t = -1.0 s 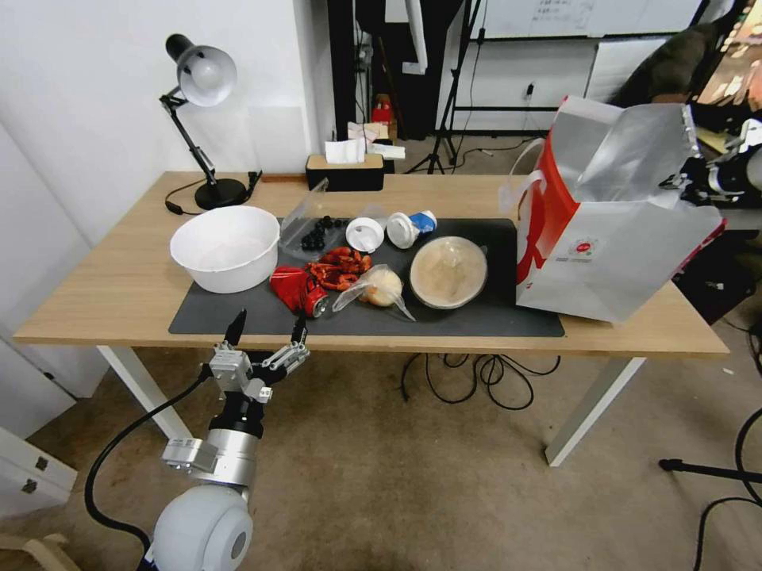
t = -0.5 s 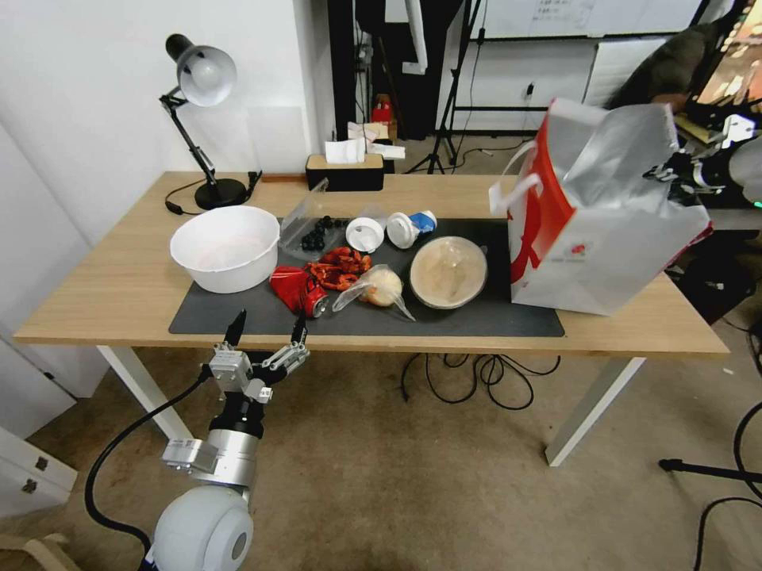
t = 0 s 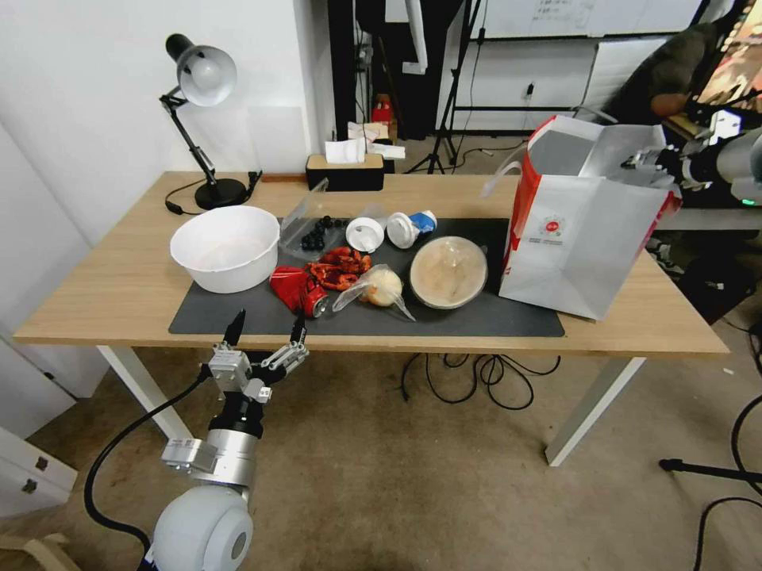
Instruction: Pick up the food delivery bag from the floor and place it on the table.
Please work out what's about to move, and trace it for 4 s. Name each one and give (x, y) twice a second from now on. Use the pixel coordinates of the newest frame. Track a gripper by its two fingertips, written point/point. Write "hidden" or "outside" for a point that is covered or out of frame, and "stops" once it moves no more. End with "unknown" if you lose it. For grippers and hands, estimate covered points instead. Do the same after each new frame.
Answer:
robot's left gripper: (245, 311)/(301, 310) (244, 311)/(300, 310) (239, 308)/(295, 306) (237, 309)/(295, 311) (231, 320)/(289, 323) (215, 327)/(274, 326) (210, 340)/(268, 340) stops
robot's right gripper: (669, 173)/(628, 158) (703, 153)/(638, 138) (721, 56)/(657, 38) (653, 228)/(584, 222) (603, 347)/(542, 338) (581, 367)/(523, 357) (561, 372)/(507, 366) stops

